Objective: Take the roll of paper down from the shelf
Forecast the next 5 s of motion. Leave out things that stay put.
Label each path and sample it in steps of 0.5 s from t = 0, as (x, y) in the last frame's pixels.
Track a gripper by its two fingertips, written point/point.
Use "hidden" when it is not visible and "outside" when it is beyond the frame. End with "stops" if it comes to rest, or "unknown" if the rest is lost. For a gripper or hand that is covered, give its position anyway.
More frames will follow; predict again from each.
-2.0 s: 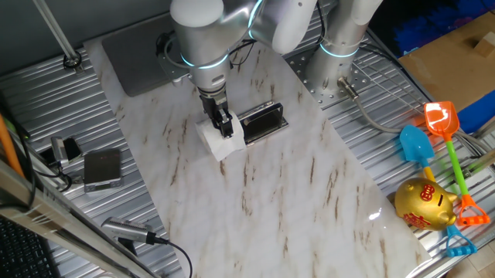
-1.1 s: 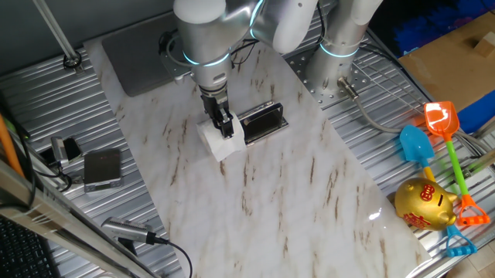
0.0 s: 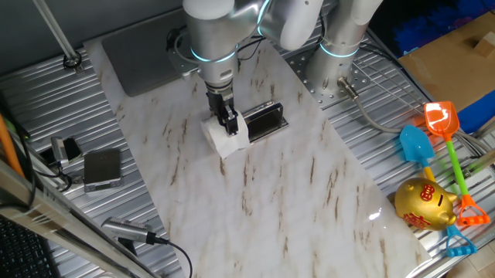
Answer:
white paper roll: (226, 134) (228, 134) (231, 132) (235, 131) (239, 130) (243, 128) (248, 126) (253, 124) stops
gripper: (231, 134)/(219, 117) (233, 134)/(222, 117) (236, 132)/(225, 115) (239, 131)/(228, 114) (244, 131)/(232, 114) (249, 128)/(237, 111) (255, 125)/(243, 108) (260, 123)/(248, 107) stops

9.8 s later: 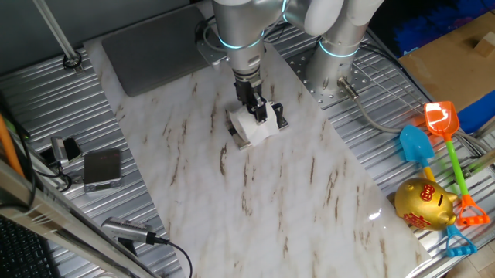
gripper: (260, 122)/(247, 107) (260, 122)/(247, 108) (260, 122)/(246, 107) (261, 122)/(245, 107) (262, 123)/(243, 103) (260, 118)/(240, 99) (259, 116)/(239, 97) (259, 116)/(239, 97) (258, 116)/(238, 97) (248, 121)/(228, 101) (241, 130)/(222, 109)

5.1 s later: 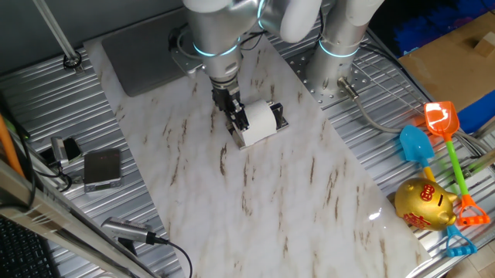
white paper roll: (253, 124) (253, 124) (253, 124) (253, 124) (252, 124) (254, 123) (257, 122) (261, 119) (265, 118) stops
gripper: (242, 131)/(223, 110) (246, 129)/(228, 108) (247, 130)/(228, 110) (248, 131)/(230, 111) (246, 130)/(232, 114) (246, 127)/(235, 115) (248, 125)/(238, 113) (253, 123)/(242, 111) (258, 120)/(248, 109) stops

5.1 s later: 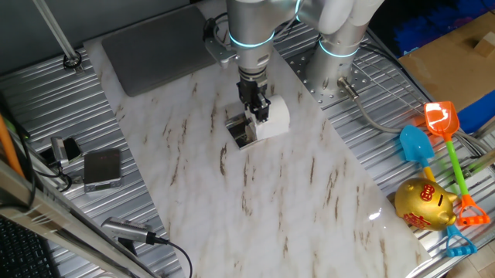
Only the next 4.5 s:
gripper: (259, 122)/(249, 110) (260, 124)/(249, 112) (260, 123)/(249, 112) (262, 123)/(243, 104) (250, 126)/(230, 106) (231, 140)/(212, 121) (229, 139)/(212, 123) (226, 137)/(215, 127) (221, 133)/(220, 132) (192, 130)/(192, 130)

